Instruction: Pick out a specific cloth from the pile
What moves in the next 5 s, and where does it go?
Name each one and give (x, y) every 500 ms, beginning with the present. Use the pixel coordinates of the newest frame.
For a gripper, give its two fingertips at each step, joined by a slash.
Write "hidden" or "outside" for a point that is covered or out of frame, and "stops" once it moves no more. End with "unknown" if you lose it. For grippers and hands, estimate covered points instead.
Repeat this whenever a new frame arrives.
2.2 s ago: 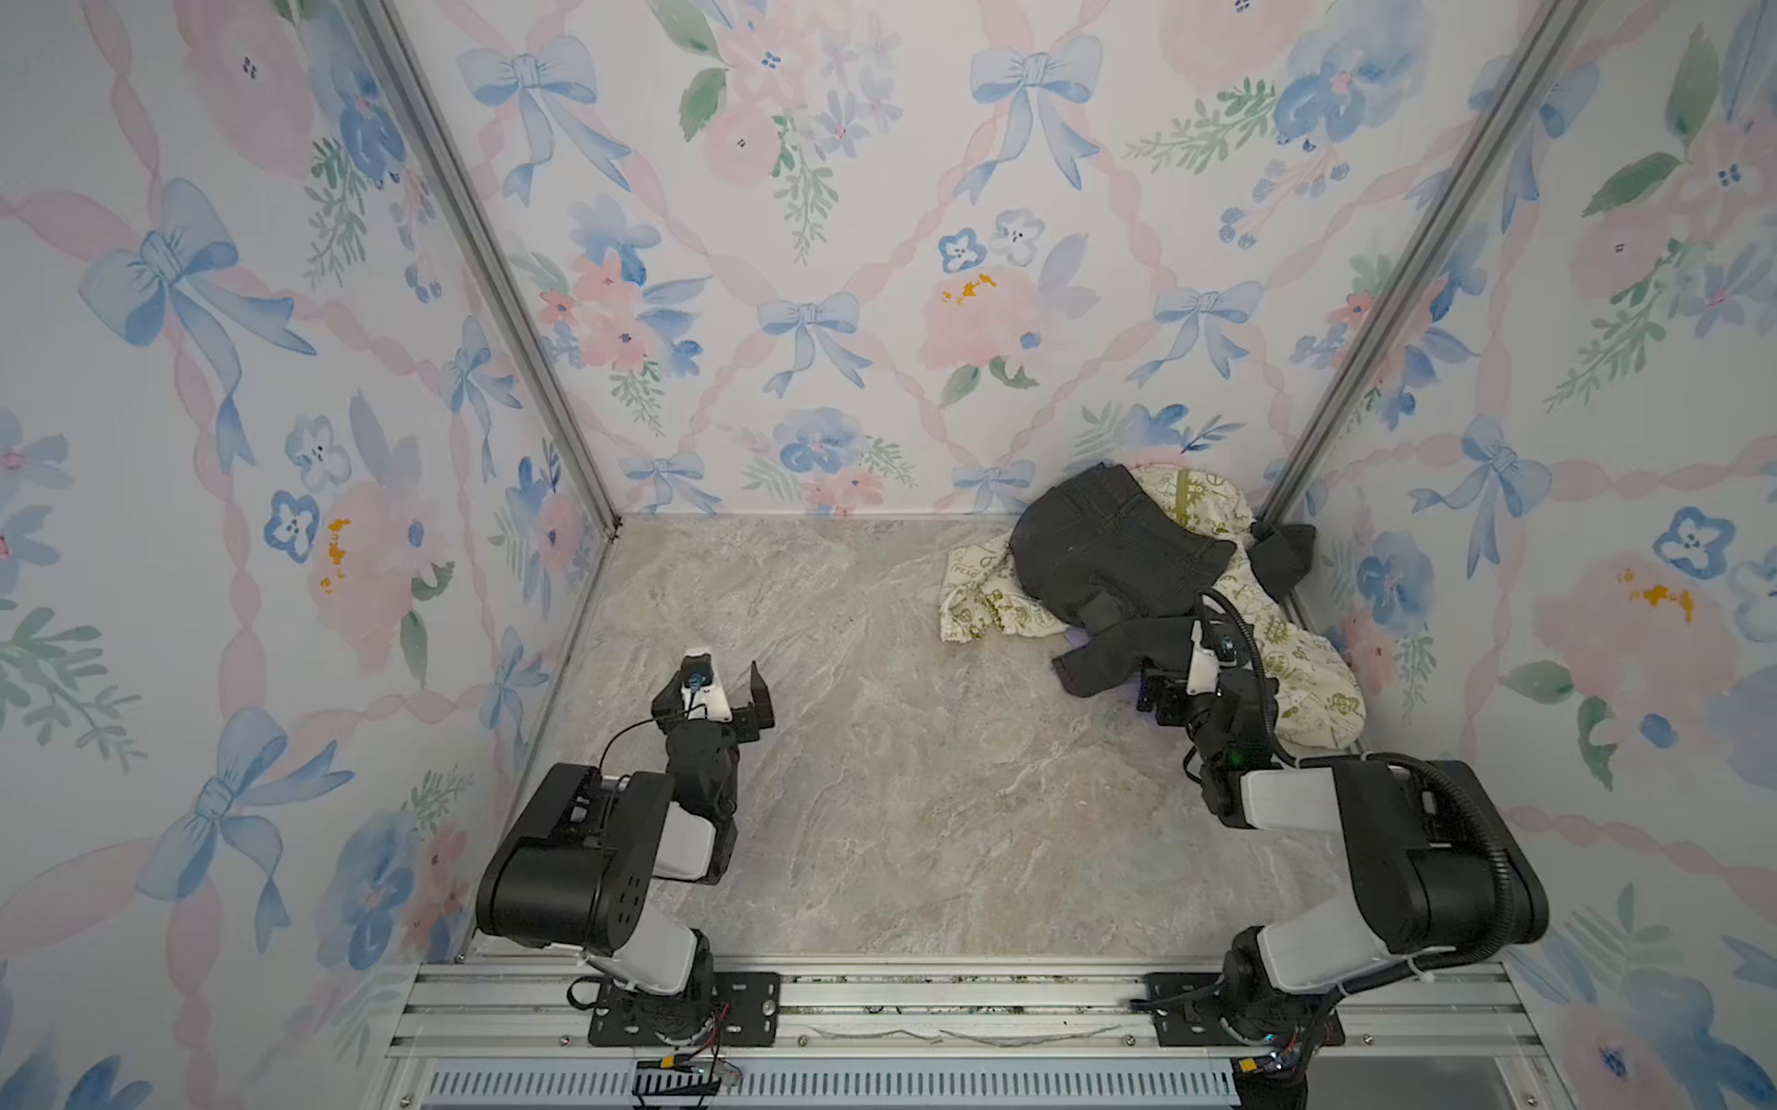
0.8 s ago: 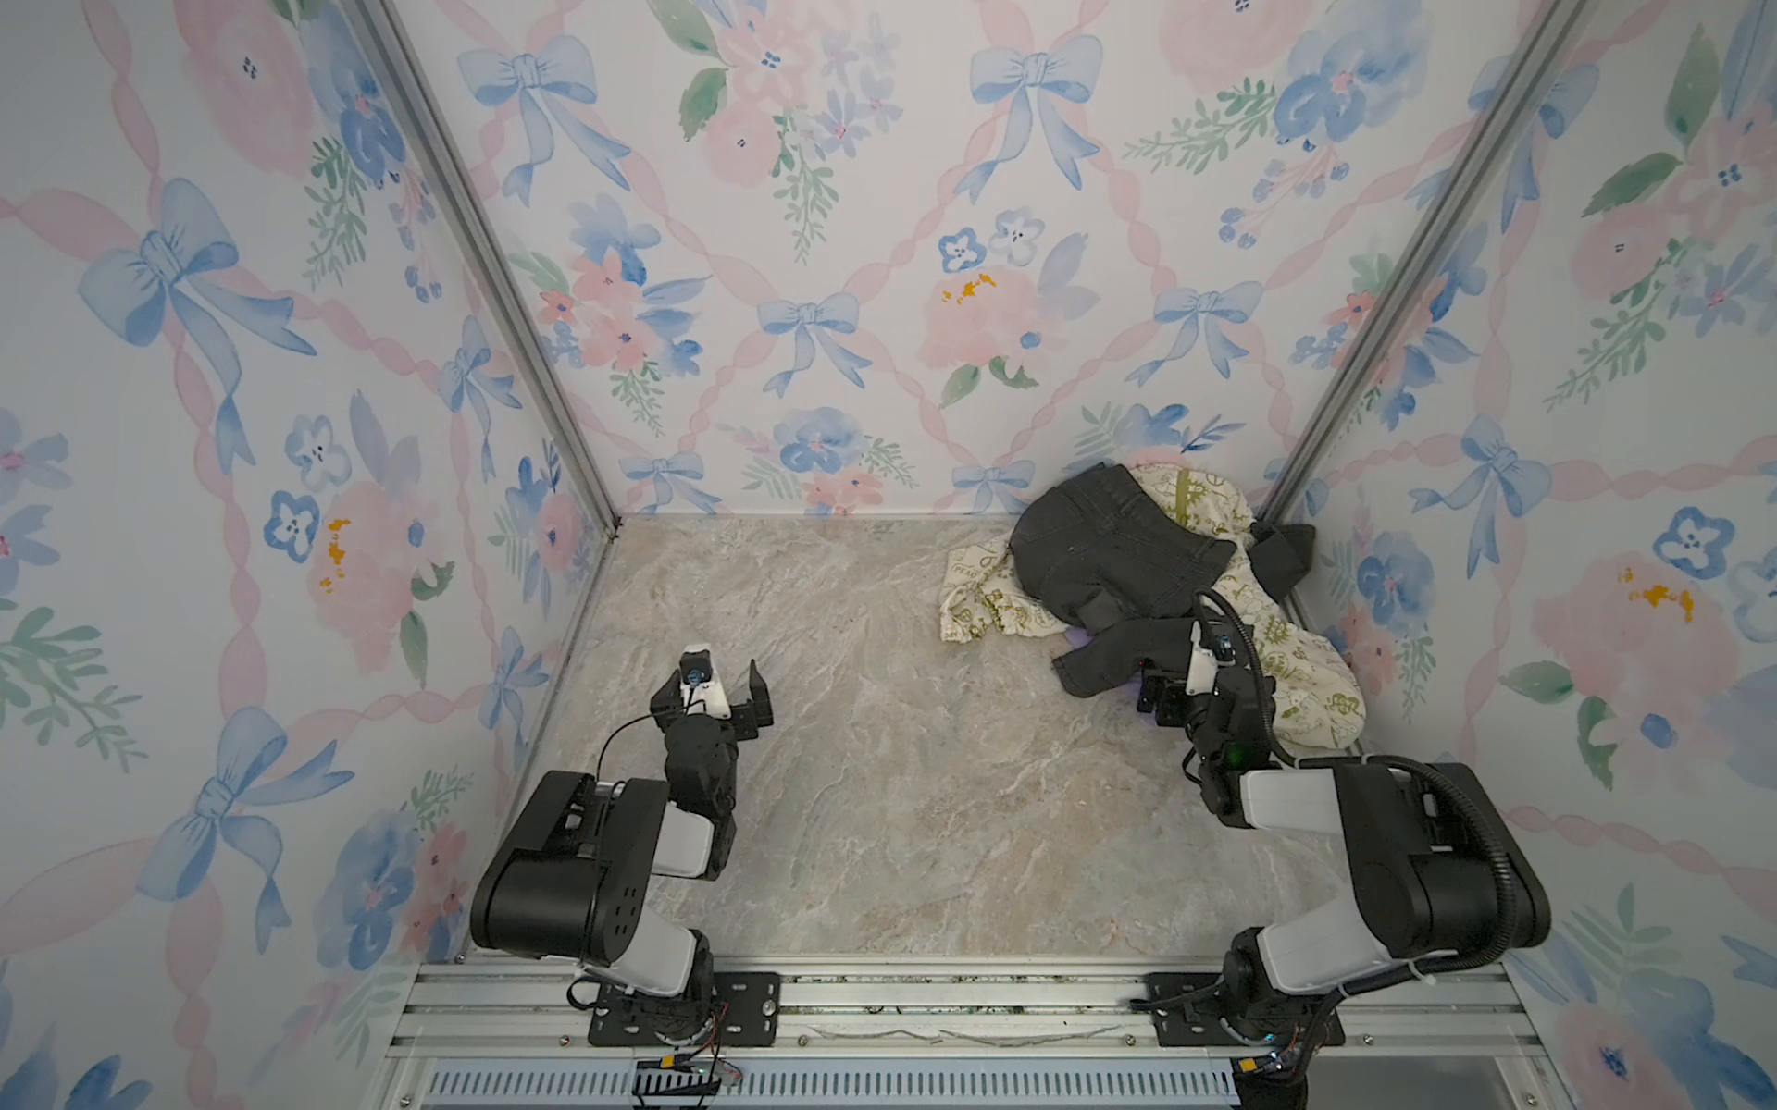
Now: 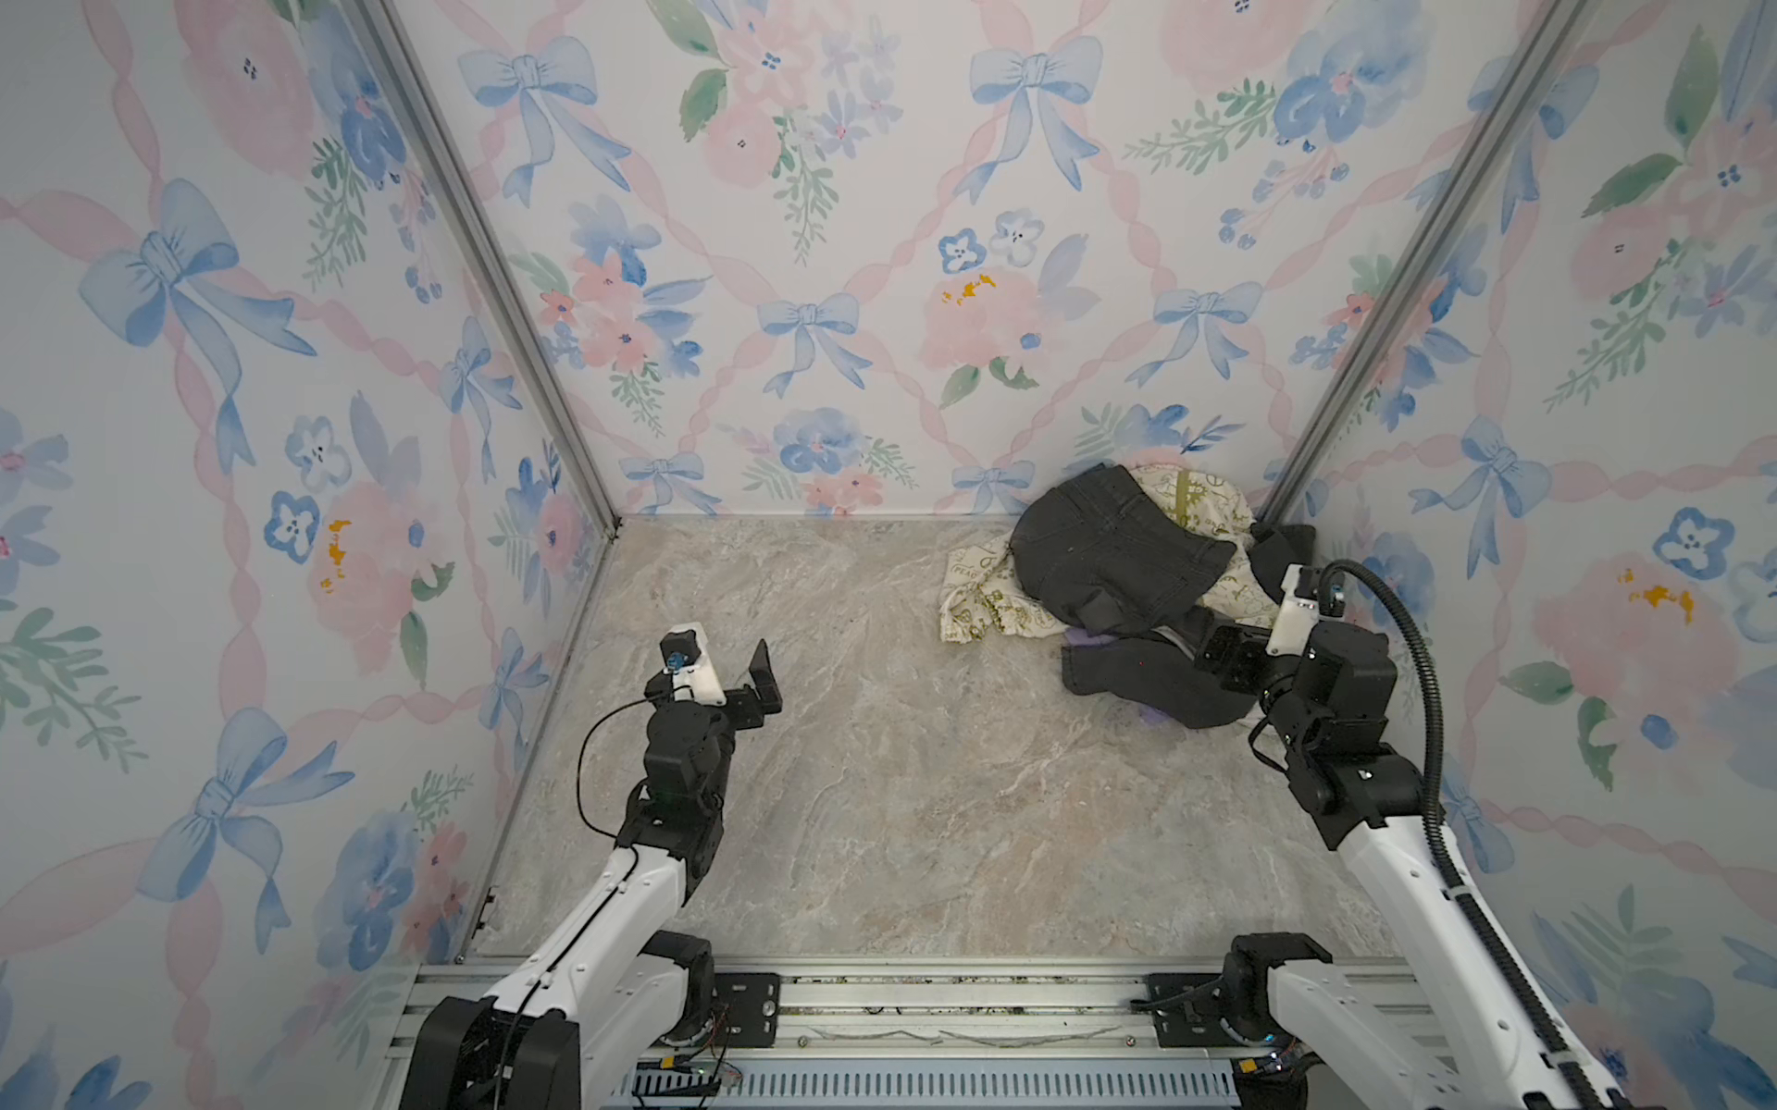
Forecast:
purple cloth: (1152, 649) (1152, 649) (1152, 649) (1152, 649) (1152, 649) (1152, 649) (1152, 649) (1152, 648) (1153, 644) (1156, 635) (1158, 606)
dark grey garment: (1144, 591) (1144, 591) (1144, 591) (1144, 591) (1144, 591) (1144, 591) (1144, 591) (1144, 589) (1144, 583) (1143, 574) (1131, 554)
robot's left gripper: (690, 653)/(764, 644) (735, 653)/(805, 658) stops
robot's right gripper: (1208, 612)/(1288, 626) (1184, 641)/(1249, 663) (1089, 644)/(1142, 657) (1123, 704)/(1146, 731) (1149, 728)/(1156, 753) (1146, 706)/(1146, 731) (1152, 705)/(1153, 729) (1152, 698)/(1151, 718) (1157, 703)/(1157, 705) (1170, 666)/(1170, 668) (1190, 585)/(1190, 587)

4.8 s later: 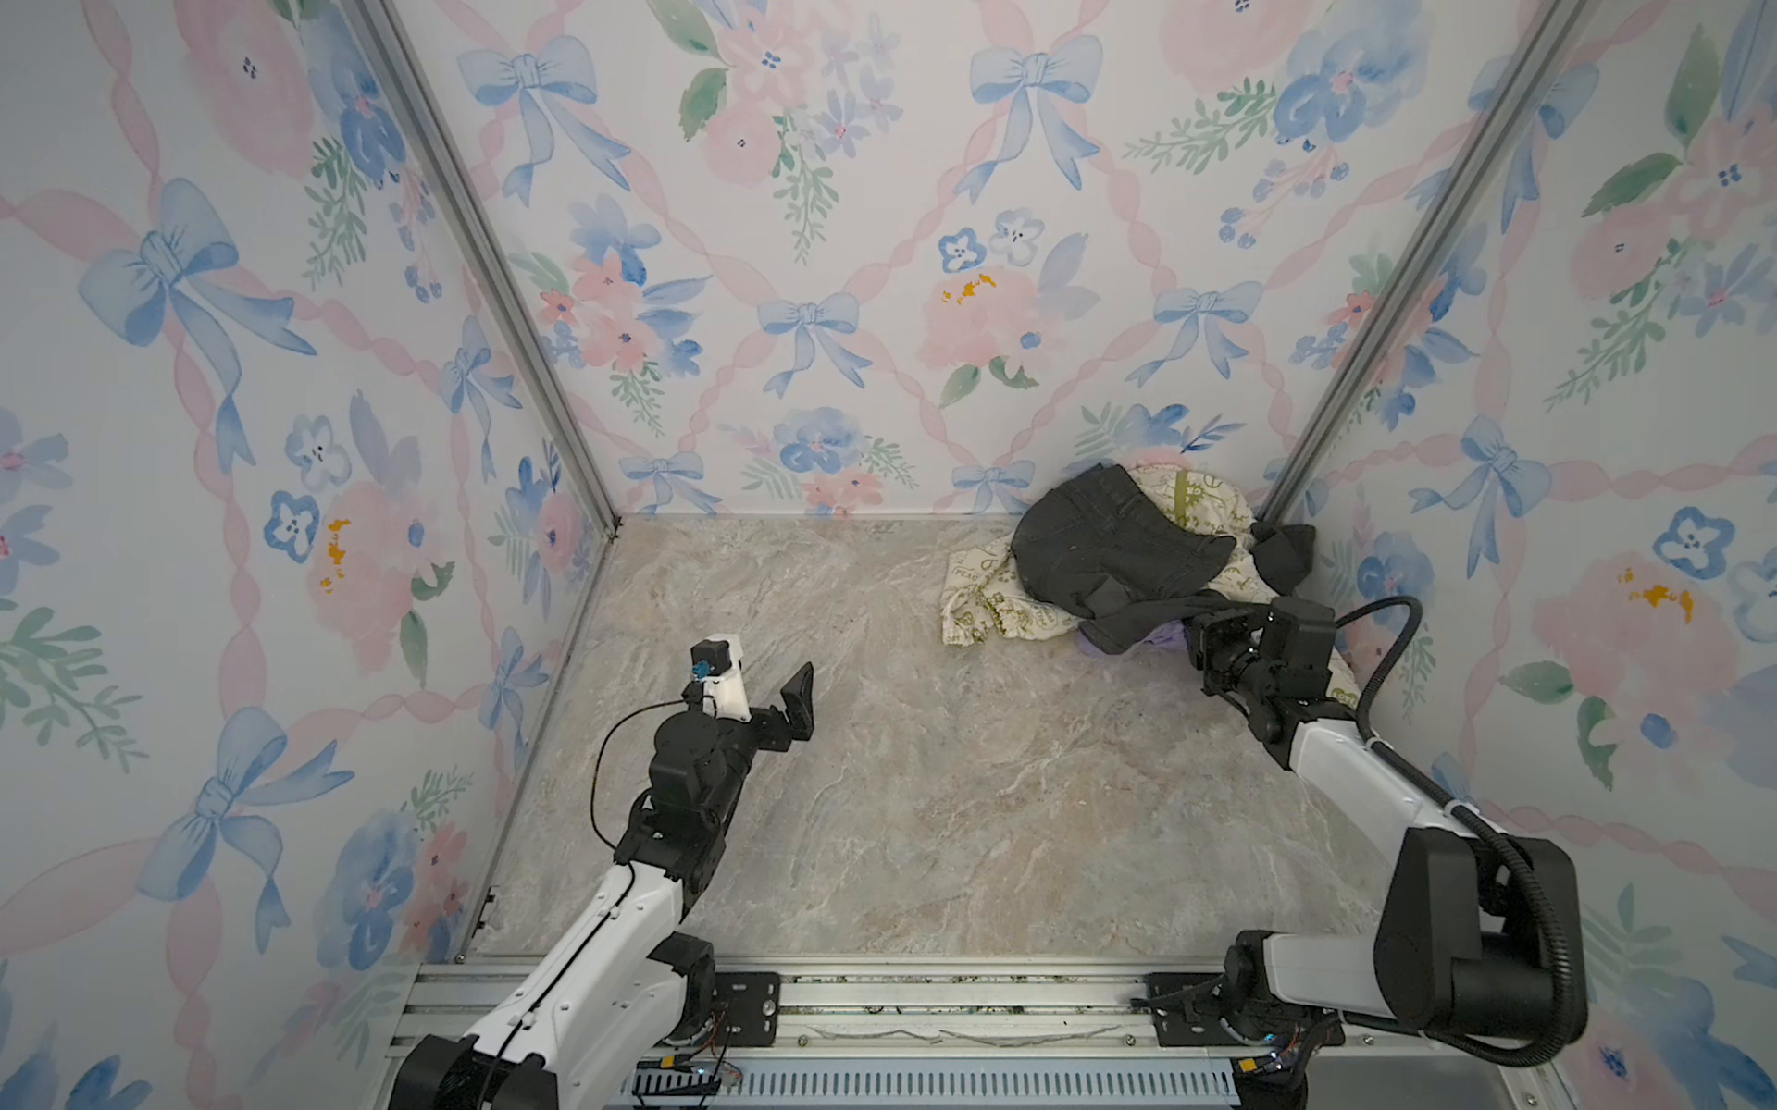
purple cloth: (1158, 616) (1158, 586) (1155, 569) (1150, 594) (1144, 572) (1061, 687) (1027, 708) (1031, 708) (1033, 708) (1035, 706) (1034, 687)
dark grey garment: (1136, 561) (1122, 542) (1113, 527) (1116, 541) (1113, 544) (1127, 563) stops
cream and green patterned cloth: (1172, 594) (1151, 585) (1130, 577) (1136, 599) (1133, 599) (1147, 616) stops
robot's left gripper: (741, 663)/(809, 667) (742, 657)/(811, 663) (743, 656)/(813, 662) (745, 651)/(814, 658) (748, 650)/(816, 658) (755, 647)/(823, 656) (820, 635)/(884, 663) (943, 640)/(989, 683) (993, 653)/(1024, 684) (1009, 677)/(1012, 679) (1019, 608)/(1021, 609)
robot's right gripper: (1185, 618)/(1185, 620) (1184, 531)/(1184, 533) (1187, 480)/(1187, 482) (1206, 408)/(1205, 410) (1157, 400)/(1158, 402) (934, 605)/(969, 588) (999, 623)/(1055, 589) (1140, 596)/(1214, 611) (1133, 627)/(1204, 644) (1123, 629)/(1193, 645) (1141, 629)/(1213, 648)

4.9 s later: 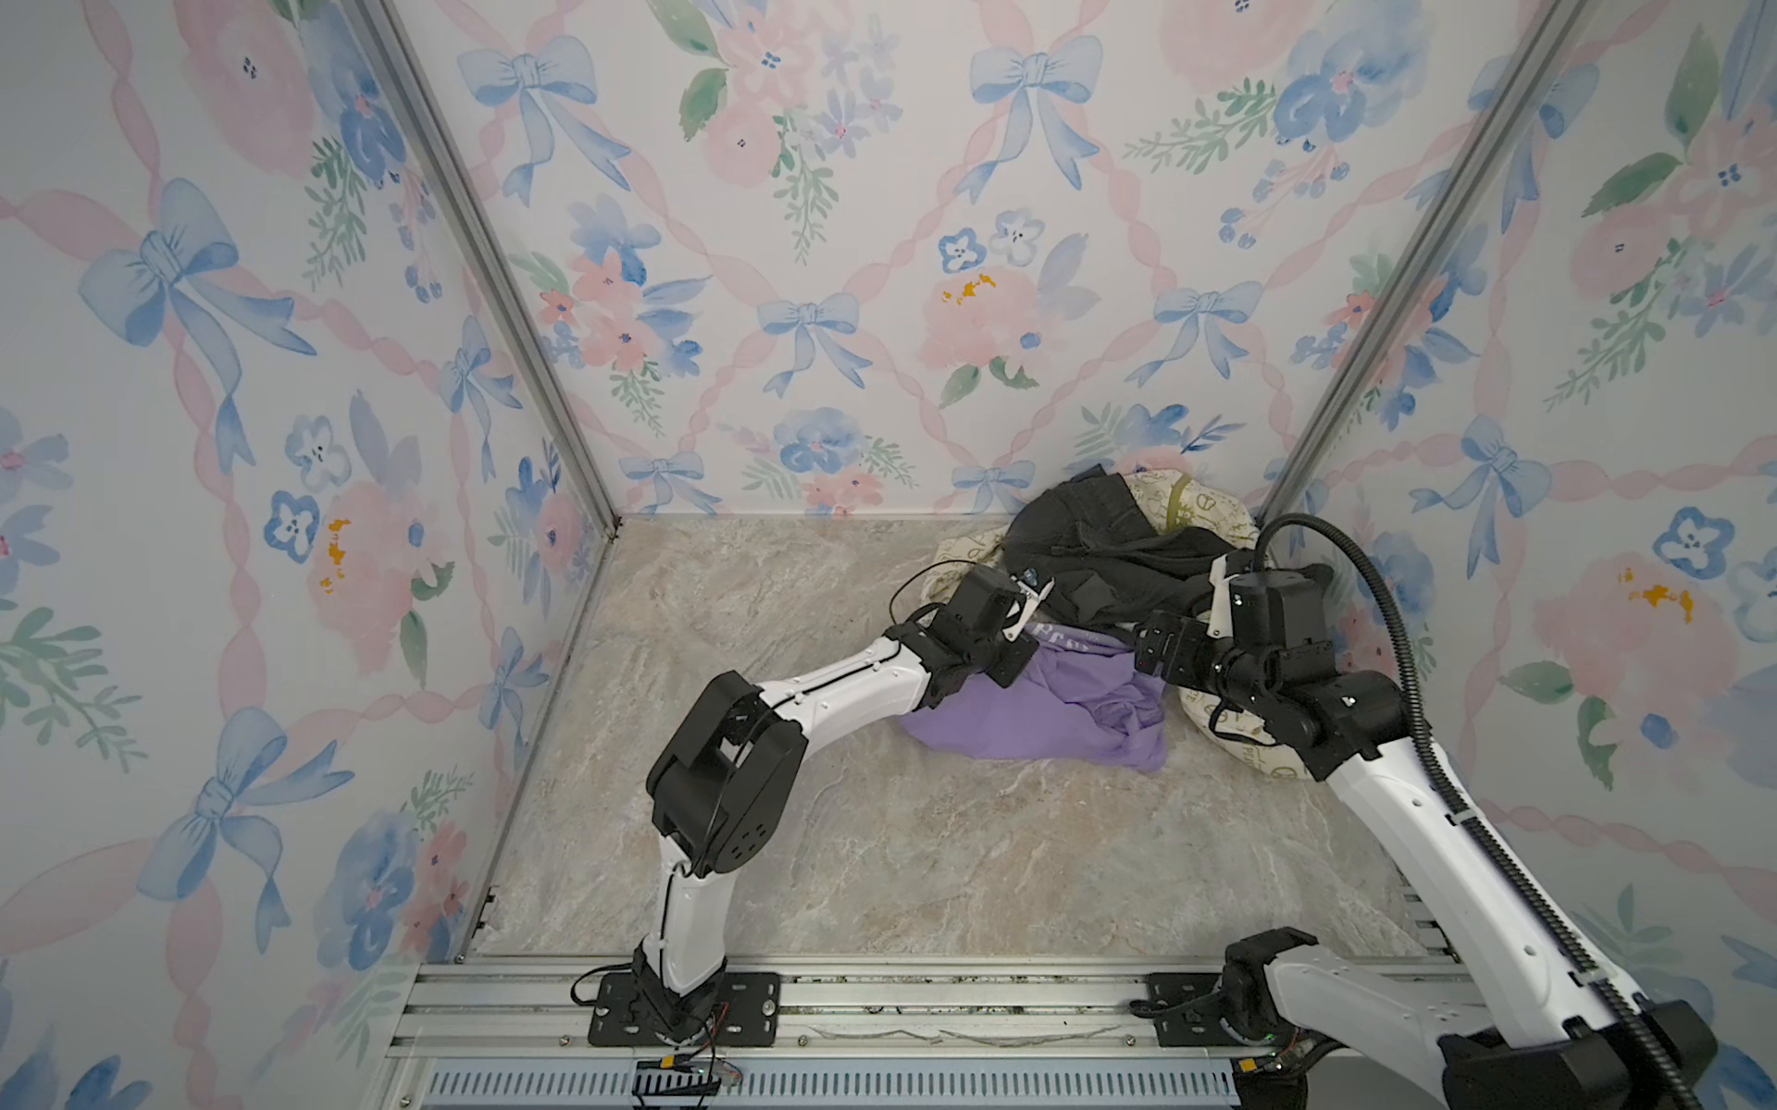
purple cloth: (1041, 699) (1005, 635) (932, 614) (863, 610) (810, 592) (762, 519) (747, 590) (741, 647) (739, 661) stops
robot's left gripper: (1018, 631)/(1020, 632) (994, 532)/(997, 534) (915, 431)/(918, 432) (820, 474)/(823, 474) (751, 522)/(753, 521) (709, 418)/(711, 417) (676, 429)/(679, 428) (654, 570)/(727, 549) (601, 440)/(685, 414) (739, 520)/(801, 499) (782, 707)/(838, 682)
robot's right gripper: (1136, 630)/(1208, 649) (1147, 621)/(1219, 644) (1142, 618)/(1213, 642) (1106, 617)/(1175, 634) (1085, 612)/(1153, 624) (1064, 580)/(1129, 590) (1067, 583)/(1131, 594) (1072, 590)/(1136, 603) (1084, 591)/(1148, 604) (1092, 597)/(1158, 610) (1098, 620)/(1165, 632)

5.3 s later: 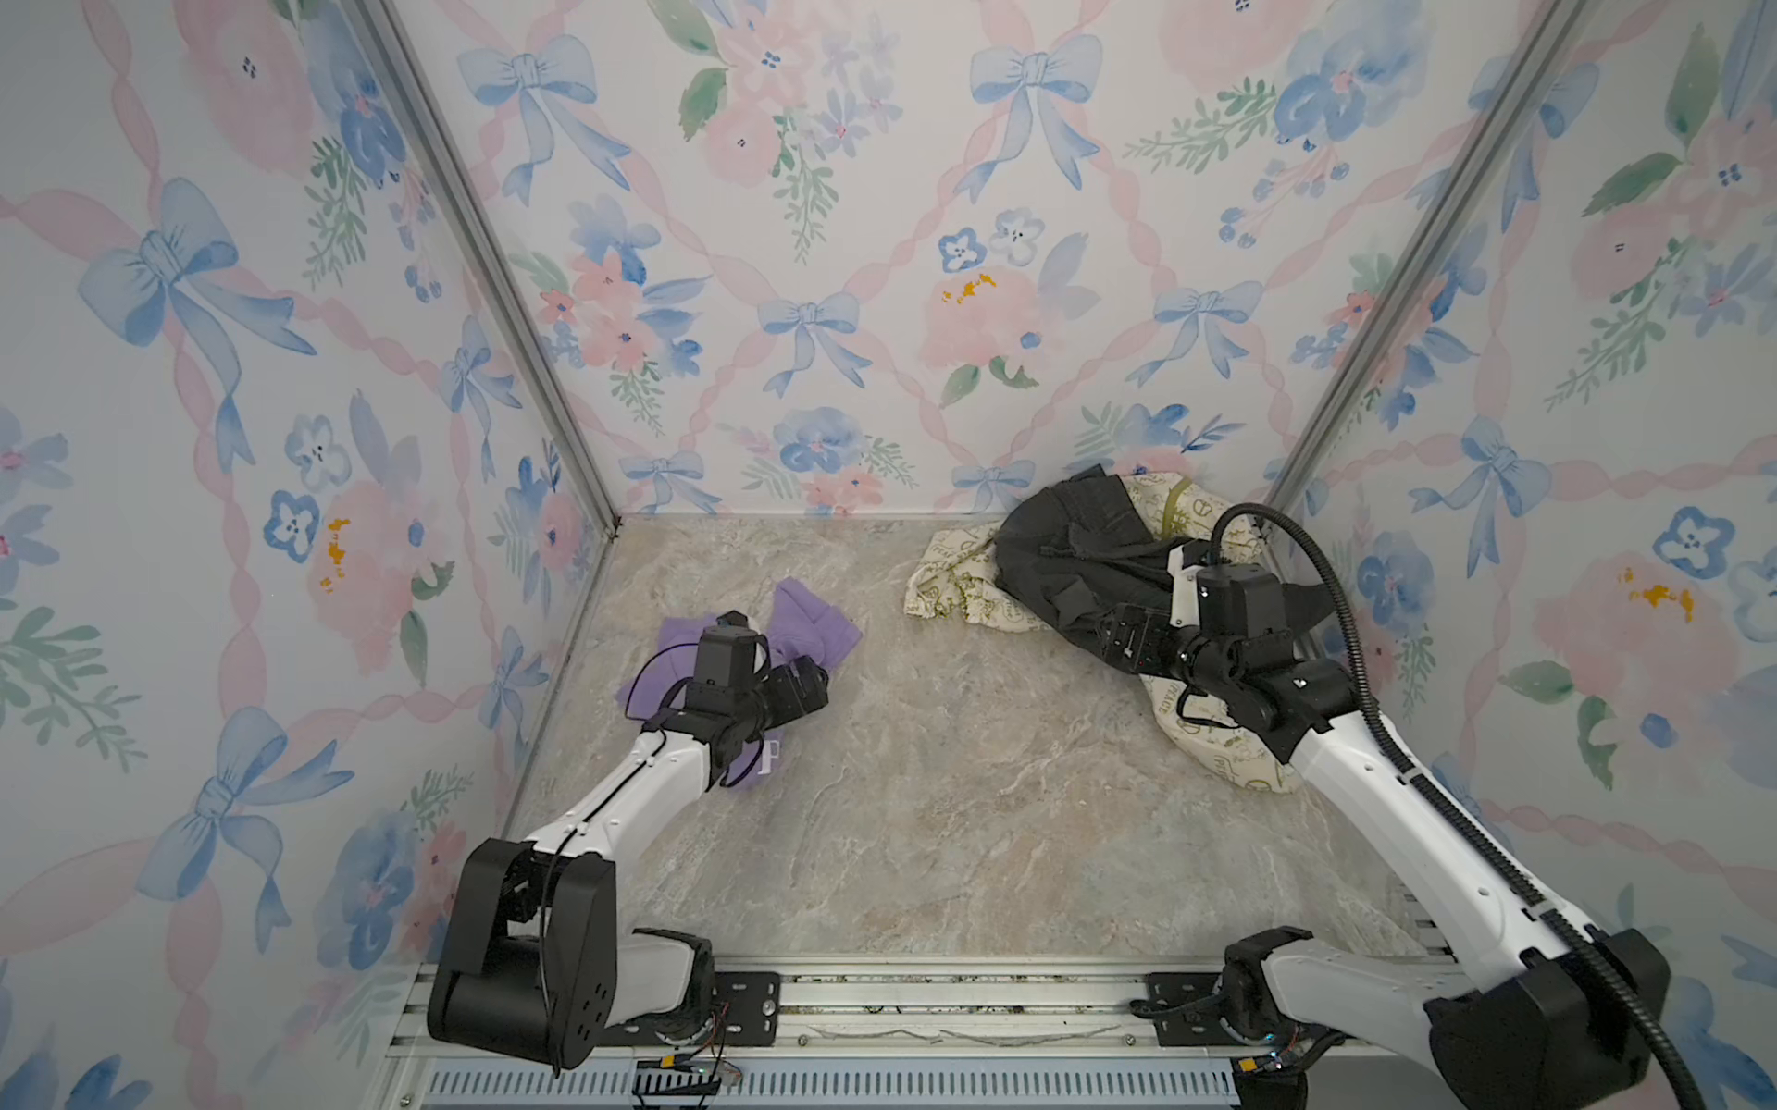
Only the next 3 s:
robot's left gripper: (766, 701)/(824, 675) (699, 589)/(771, 577) (683, 635)/(752, 620) (688, 652)/(755, 639) (683, 665)/(751, 654) (688, 683)/(758, 676) (676, 679)/(747, 667)
robot's right gripper: (1100, 621)/(1166, 634) (1127, 614)/(1199, 623) (1191, 653)/(1273, 664) (1189, 697)/(1267, 711) (1168, 705)/(1239, 715) (1139, 667)/(1205, 669) (1143, 660)/(1209, 663)

